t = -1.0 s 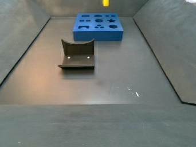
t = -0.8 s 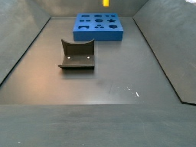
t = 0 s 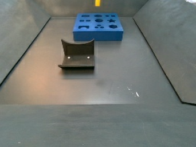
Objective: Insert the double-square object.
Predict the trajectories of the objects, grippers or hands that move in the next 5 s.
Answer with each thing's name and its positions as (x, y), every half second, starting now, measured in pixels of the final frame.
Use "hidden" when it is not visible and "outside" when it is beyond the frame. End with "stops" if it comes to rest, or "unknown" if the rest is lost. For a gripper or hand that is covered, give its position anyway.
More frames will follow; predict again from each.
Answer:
yellow double-square object: (98, 3) (94, 4) (91, 5) (86, 6) (84, 6) (85, 7) (85, 7) (84, 7) (83, 7) stops

